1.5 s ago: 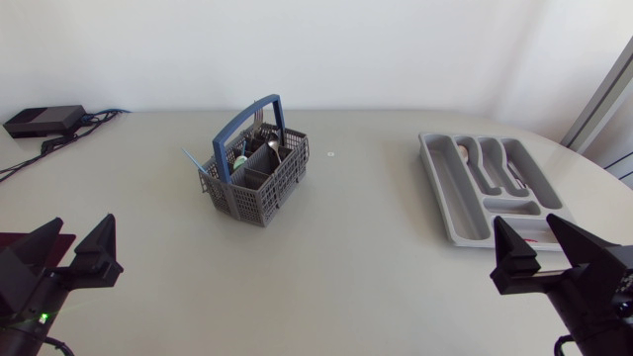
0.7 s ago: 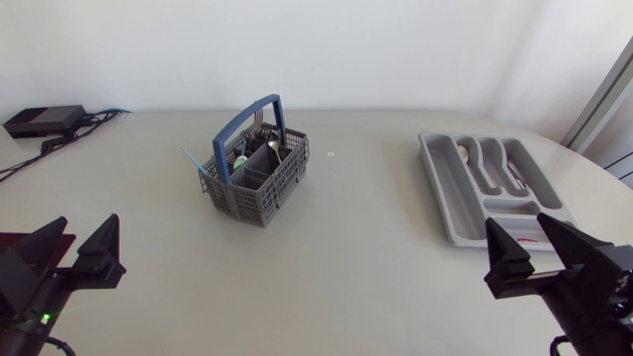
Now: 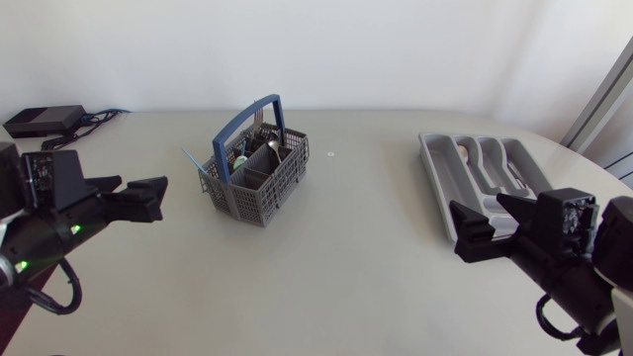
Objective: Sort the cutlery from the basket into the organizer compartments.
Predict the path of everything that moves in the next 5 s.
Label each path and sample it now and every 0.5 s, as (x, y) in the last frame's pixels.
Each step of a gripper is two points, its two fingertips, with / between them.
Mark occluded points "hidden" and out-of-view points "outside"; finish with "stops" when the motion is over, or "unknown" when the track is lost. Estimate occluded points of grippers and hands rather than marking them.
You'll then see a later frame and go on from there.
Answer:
gray cutlery basket with blue handle: (256, 171) (256, 171) (256, 171) (257, 170) (250, 196) (247, 217) (248, 217) (253, 217) (295, 235) (305, 240) (302, 232)
light blue straw: (208, 174) hidden hidden hidden hidden hidden (190, 224) (198, 229) (268, 272) (286, 284) hidden
silver fork: (253, 139) (253, 139) (253, 139) (254, 139) (252, 159) (250, 175) (251, 175) (253, 175) (263, 200) (265, 206) (265, 208)
robot's left gripper: (125, 185)/(173, 187) (185, 171)/(227, 184) (211, 162)/(238, 171) (228, 170)/(234, 172) (212, 201)/(218, 204) (185, 203)/(200, 213) (134, 215)/(138, 217) (188, 233)/(189, 233) (259, 281)/(259, 281) (231, 230)/(231, 230) (236, 177)/(236, 177)
robot's right gripper: (447, 205)/(497, 198) (412, 207)/(456, 192) (399, 215)/(437, 194) (395, 216)/(432, 195) (392, 213)/(429, 192) (380, 220)/(417, 196) (367, 223)/(395, 201) (370, 219)/(382, 209) (372, 231)/(382, 221) (378, 273)/(379, 272) (351, 261)/(351, 261)

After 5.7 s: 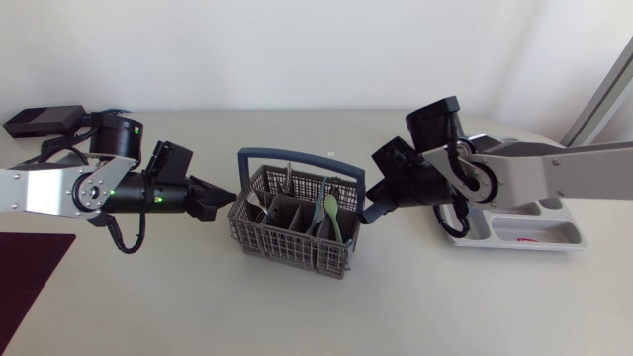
gray cutlery basket with blue handle: (298, 219) (296, 215) (298, 215) (297, 206) stops
robot's left gripper: (238, 205)/(238, 205) (229, 214)/(229, 214) (232, 226)/(232, 226) (237, 233)/(237, 233) (221, 206)/(222, 206) (232, 225)/(232, 226) (237, 225)/(238, 226) (240, 224)/(241, 225) (241, 223)/(242, 225) (240, 228)/(241, 229) (240, 231)/(241, 232)
robot's right gripper: (366, 197)/(366, 197) (376, 190)/(376, 190) (365, 220)/(365, 220) (360, 198)/(360, 198) (382, 191)/(392, 184) (370, 239)/(384, 219) (358, 233)/(372, 212) (354, 224)/(365, 208) (348, 219)/(354, 211) (346, 204)/(347, 204) (348, 214)/(354, 205)

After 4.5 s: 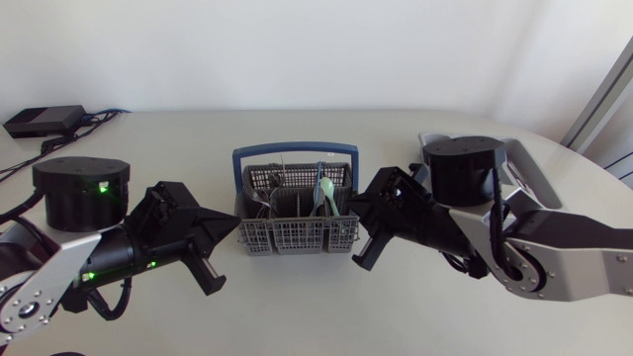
light blue straw: (345, 216) (346, 216) (346, 216) (344, 214) (344, 204) (383, 177) (463, 183) (474, 194) (465, 198) (461, 206) (458, 211)
robot's left gripper: (240, 228)/(241, 229) (240, 231)/(241, 232) (240, 231)/(241, 232) (241, 234)/(242, 235) (238, 232)/(239, 233) (237, 235)/(238, 236) (240, 236)/(241, 238) (240, 236)/(241, 238) (241, 237)/(242, 239) (242, 234)/(243, 235) (250, 206)/(252, 208)
robot's right gripper: (346, 204)/(347, 204) (348, 214)/(354, 205) (352, 216)/(357, 209) (354, 210)/(354, 209) (347, 186)/(347, 185) (392, 141)/(393, 141) (480, 158)/(480, 158) (478, 174)/(478, 174) (461, 166)/(461, 166) (447, 179)/(450, 178) (439, 175)/(459, 173)

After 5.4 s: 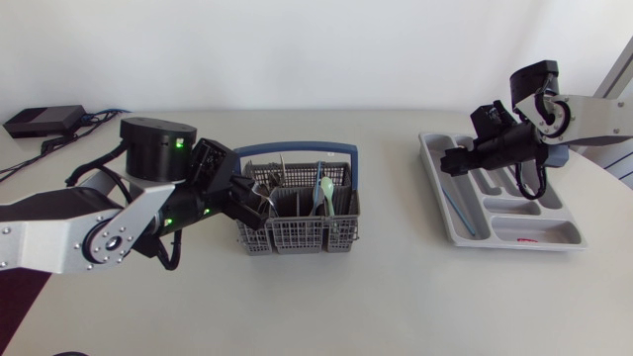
silver fork: (270, 202) (272, 202) (272, 203) (272, 205) (271, 206) (273, 198) (276, 188) (279, 177) (286, 175) (287, 177) (291, 173)
robot's left gripper: (251, 188)/(254, 190) (248, 184)/(253, 187) (249, 182)/(258, 186) (254, 178)/(258, 180) (260, 187)/(261, 187) (258, 171)/(258, 171) (238, 139)/(238, 139) (260, 144)/(260, 144) (267, 141)/(267, 142) (266, 147)/(266, 147) (267, 150)/(267, 150)
robot's right gripper: (440, 171)/(464, 167) (437, 176)/(461, 171) (434, 181)/(459, 176) (432, 181)/(457, 176) (428, 184)/(452, 178) (412, 172)/(438, 161) (356, 172)/(382, 146) (304, 194)/(329, 165) (279, 192)/(303, 161) (275, 177)/(287, 161) (282, 174)/(284, 172)

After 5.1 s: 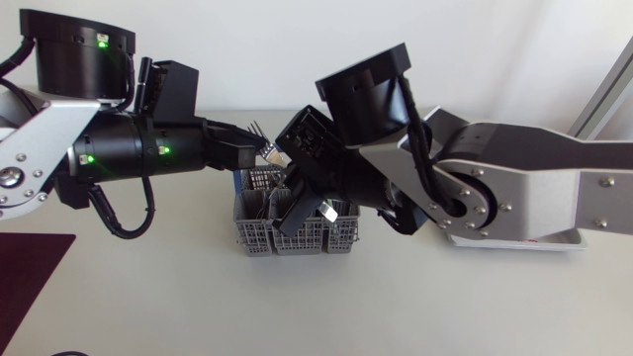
silver fork: (292, 172) (308, 175) (406, 145) (473, 166) (487, 168) (504, 157) (504, 157) (497, 163) (488, 168) (488, 168) hidden
robot's left gripper: (266, 150)/(267, 150) (204, 73)/(222, 72) (203, 112)/(222, 119) (216, 146)/(234, 160) (220, 154)/(237, 170) (225, 161)/(241, 178) (228, 164)/(244, 181) (227, 172)/(243, 190) (222, 172)/(238, 191) (222, 175)/(236, 196) (227, 182)/(241, 202)
robot's right gripper: (283, 174)/(284, 173) (289, 178)/(291, 177) (412, 133)/(413, 132) (467, 163)/(468, 163) (485, 163)/(486, 162) (500, 149)/(501, 149) (503, 153)/(504, 153) (494, 171)/(495, 170) (489, 170)/(503, 169) (459, 155)/(480, 150) (387, 155)/(410, 142)

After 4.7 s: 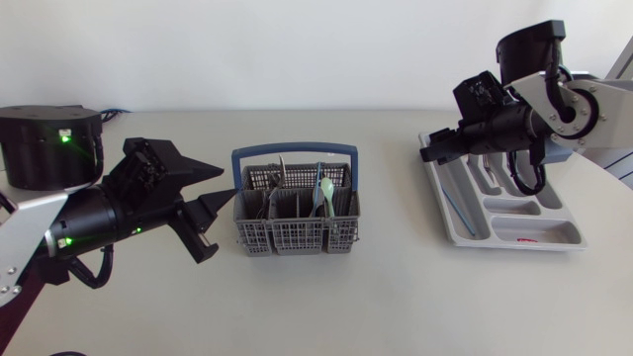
robot's left gripper: (225, 179)/(239, 200) (230, 185)/(243, 205) (222, 188)/(235, 205) (221, 194)/(234, 209) (230, 180)/(245, 192) (211, 177)/(226, 187) (204, 182)/(218, 191) (204, 194)/(218, 203) (198, 190)/(212, 200) stops
robot's right gripper: (430, 150)/(453, 141) (365, 170)/(388, 154) (309, 199)/(331, 179) (279, 202)/(304, 181) (280, 203)/(308, 184) (260, 214)/(287, 195) (258, 213)/(279, 199) (257, 203)/(274, 193) (258, 200)/(271, 193) (264, 196)/(268, 193) (263, 193)/(264, 193)

